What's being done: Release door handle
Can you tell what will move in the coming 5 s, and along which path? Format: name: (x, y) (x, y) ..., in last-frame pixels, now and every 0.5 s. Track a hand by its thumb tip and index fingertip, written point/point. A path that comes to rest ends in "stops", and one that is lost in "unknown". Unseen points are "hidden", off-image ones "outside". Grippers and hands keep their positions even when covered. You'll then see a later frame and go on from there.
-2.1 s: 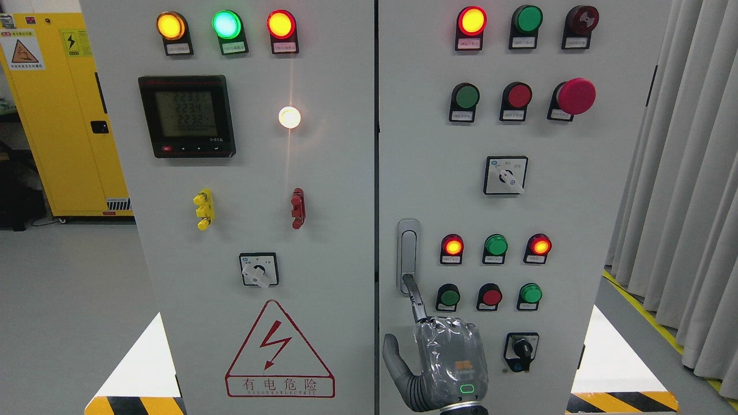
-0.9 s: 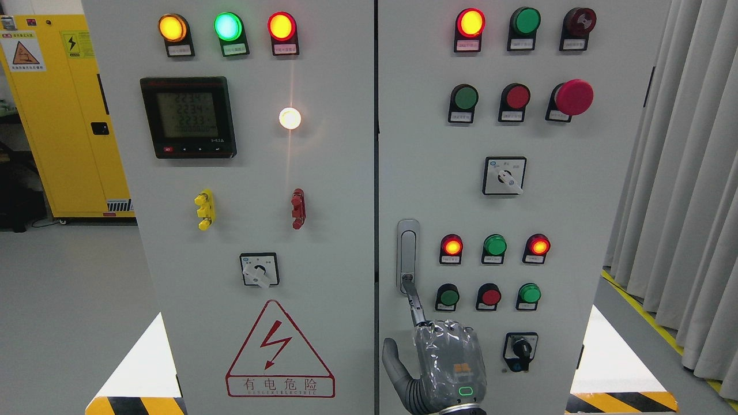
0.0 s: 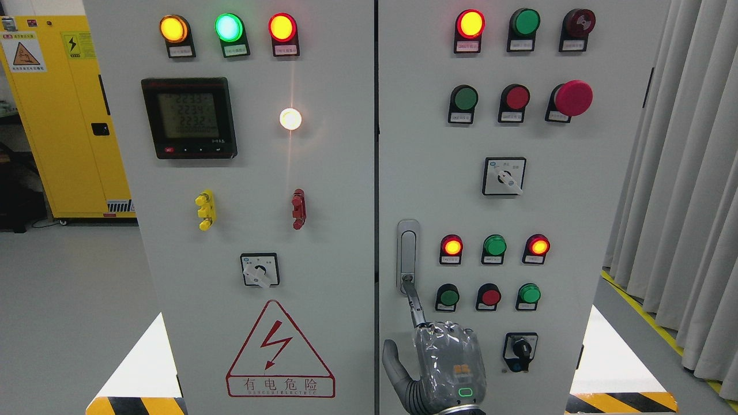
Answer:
grey robot hand: (389, 341)/(406, 279) (389, 346)/(405, 286) (389, 346)/(405, 286) (389, 344)/(405, 285) (390, 341)/(406, 283) (393, 344)/(408, 297) (399, 342)/(412, 328) (393, 337)/(420, 346) (389, 320)/(430, 339) (388, 299)/(431, 321) (390, 283)/(430, 305)

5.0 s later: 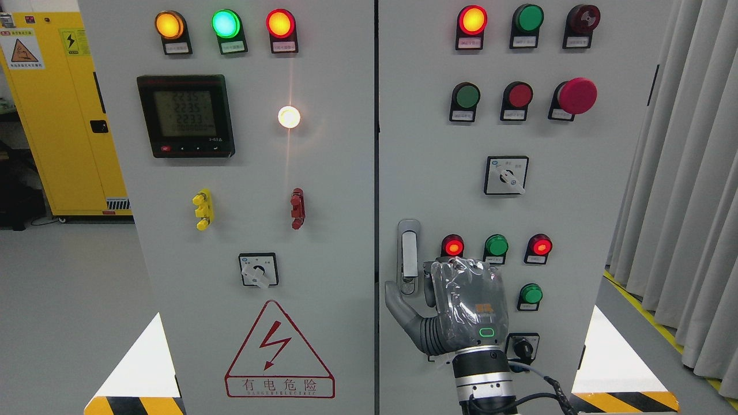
grey robot hand: (390, 282)/(430, 304) (389, 272)/(427, 294) (392, 271)/(428, 294) (395, 270)/(429, 294) (398, 269)/(430, 294) (401, 269)/(433, 296) (404, 270)/(434, 297) (407, 269)/(437, 297) (411, 267)/(441, 298) (414, 266)/(444, 298) (420, 264)/(447, 294)

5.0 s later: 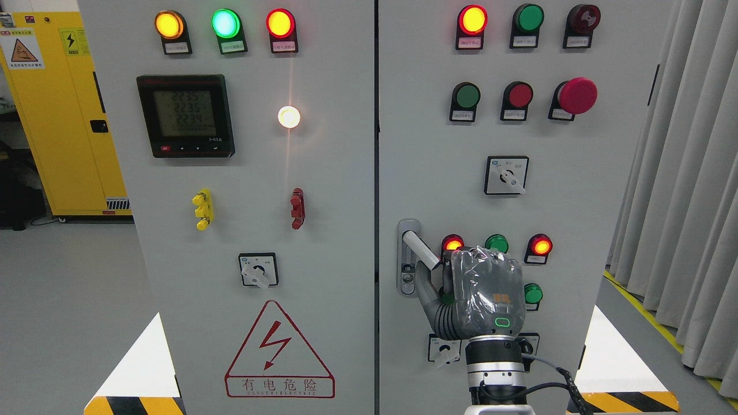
grey robot hand: (420, 264)/(447, 294) (423, 263)/(451, 291) (427, 261)/(454, 289) (430, 258)/(455, 287) (432, 256)/(456, 285) (434, 257)/(457, 286) (434, 268)/(458, 300) (434, 280)/(458, 314) (439, 293)/(463, 322) (465, 310)/(483, 304) (491, 328)/(504, 286)

